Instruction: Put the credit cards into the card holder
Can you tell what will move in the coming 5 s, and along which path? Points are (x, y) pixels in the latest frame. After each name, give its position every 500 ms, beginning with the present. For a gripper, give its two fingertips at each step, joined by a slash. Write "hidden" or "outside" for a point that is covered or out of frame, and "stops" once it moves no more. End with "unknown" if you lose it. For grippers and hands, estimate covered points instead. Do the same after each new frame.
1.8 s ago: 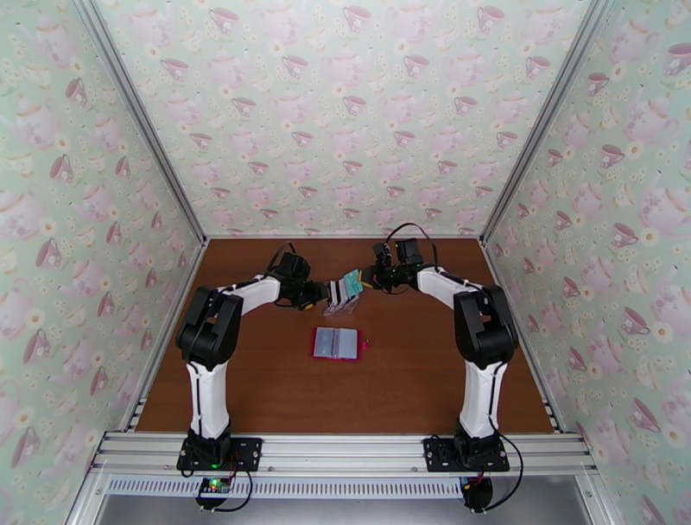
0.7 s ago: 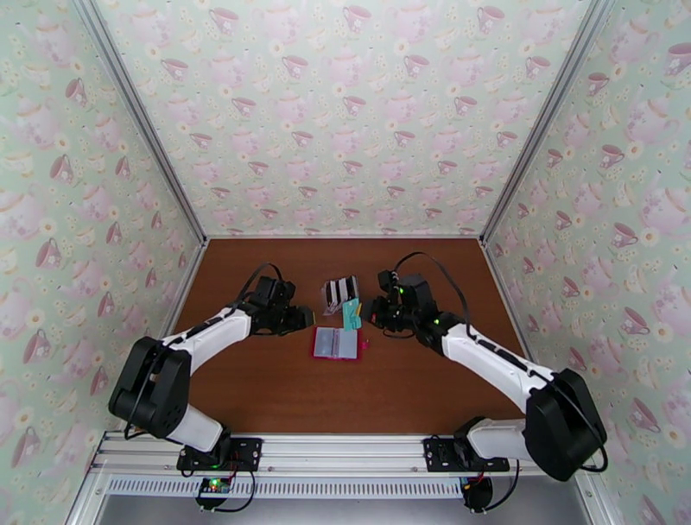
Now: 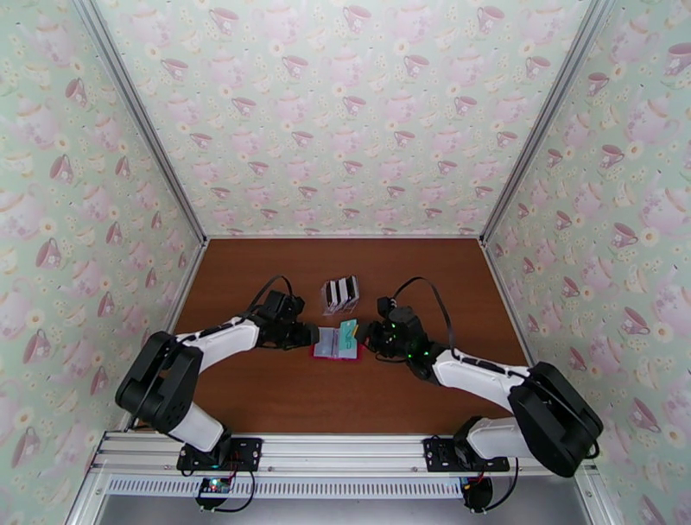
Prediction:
right gripper: (354, 331)/(355, 335) (354, 335)/(355, 339) (350, 335)/(351, 339) (349, 336)/(350, 340) (348, 337)/(349, 341) (347, 337)/(348, 341) stops

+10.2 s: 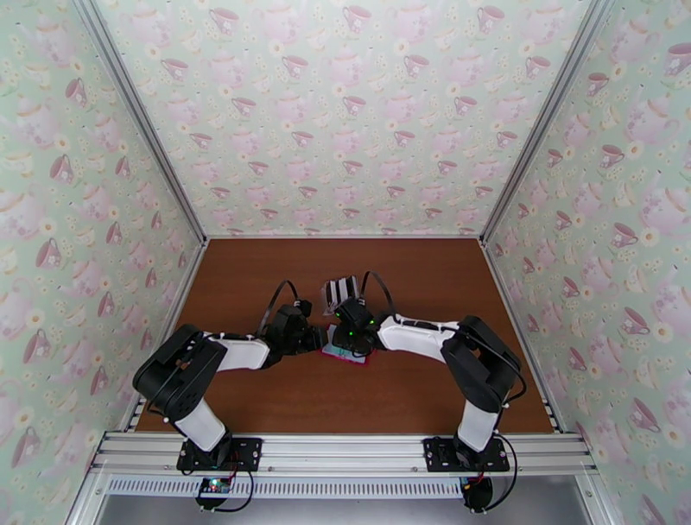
teal credit card: (341, 344) (338, 342) (337, 342) (334, 342) (332, 343) (328, 344) stops
left gripper: (328, 337)/(322, 341) (328, 337)/(322, 342) (327, 338)/(321, 342) (325, 339)/(319, 344) (322, 341)/(317, 345) (319, 342)/(312, 347) (315, 343)/(308, 350) (312, 344)/(301, 355) (313, 338)/(302, 350) (315, 329)/(304, 341) (320, 317)/(308, 327)
right gripper: (333, 336)/(337, 341) (328, 333)/(334, 339) (327, 333)/(333, 339) (325, 334)/(331, 340) (323, 335)/(329, 340) (321, 333)/(327, 339) (319, 332)/(325, 338) (325, 323)/(330, 329) (327, 321)/(332, 327) stops

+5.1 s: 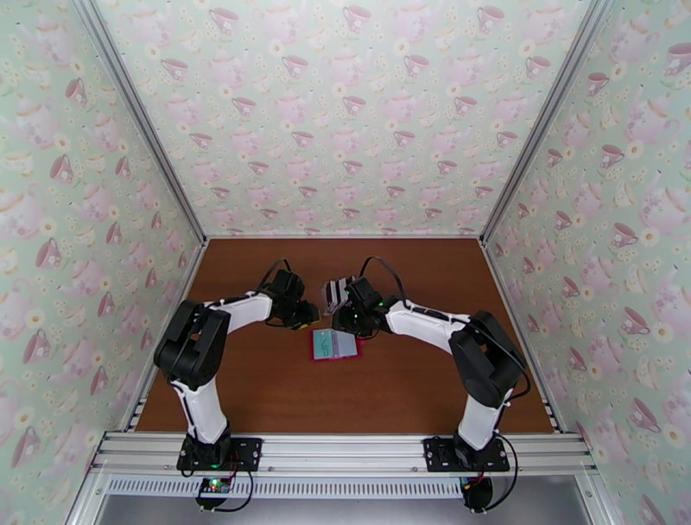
left gripper: (321, 314)/(309, 324) (320, 310)/(309, 321) (313, 321)/(306, 326) (319, 331)/(311, 336) (325, 341)/(316, 347) (326, 340)/(317, 347) (327, 340)/(318, 347) (328, 340)/(317, 349) stops

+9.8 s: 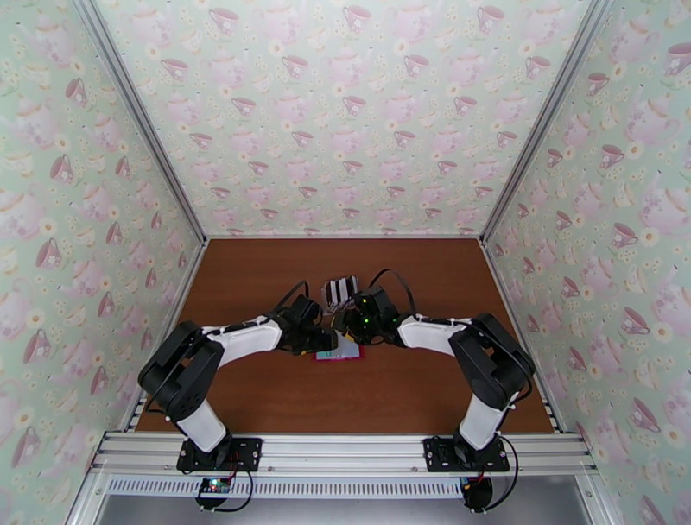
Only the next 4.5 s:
left gripper: (337, 339)/(321, 348) (334, 339)/(317, 349) (322, 340)/(304, 351) (322, 339)/(304, 351) (321, 337)/(301, 351) (321, 336)/(300, 351) (321, 335)/(299, 350) (321, 304)/(301, 319) (324, 286)/(308, 300) (325, 287)/(311, 301)
right gripper: (333, 321)/(345, 334) (327, 320)/(341, 335) (319, 322)/(332, 337) (321, 325)/(334, 340) (321, 326)/(334, 342) (321, 315)/(334, 332) (321, 298)/(335, 315) (344, 280)/(352, 292) (350, 277)/(356, 286) (351, 279)/(357, 287)

